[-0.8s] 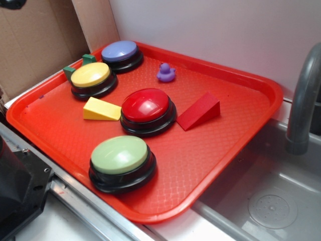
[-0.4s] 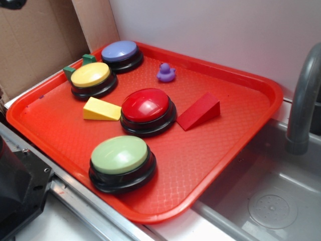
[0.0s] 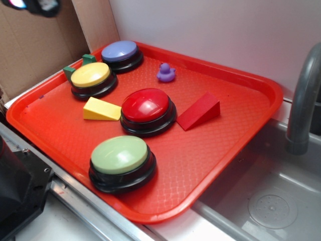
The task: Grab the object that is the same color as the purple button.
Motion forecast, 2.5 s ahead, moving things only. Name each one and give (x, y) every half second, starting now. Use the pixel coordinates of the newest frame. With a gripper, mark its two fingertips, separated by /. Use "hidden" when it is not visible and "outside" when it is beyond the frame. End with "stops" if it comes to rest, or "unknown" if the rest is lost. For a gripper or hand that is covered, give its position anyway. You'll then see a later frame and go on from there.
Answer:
purple rubber duck: (166, 73) (166, 73) (166, 73) (166, 73) (165, 73) (157, 71)
robot's right gripper: (32, 12)/(57, 17) (87, 23)/(114, 24) (123, 46)/(150, 47) (146, 66)/(171, 68) (155, 71)/(176, 74) (151, 67)/(168, 69)

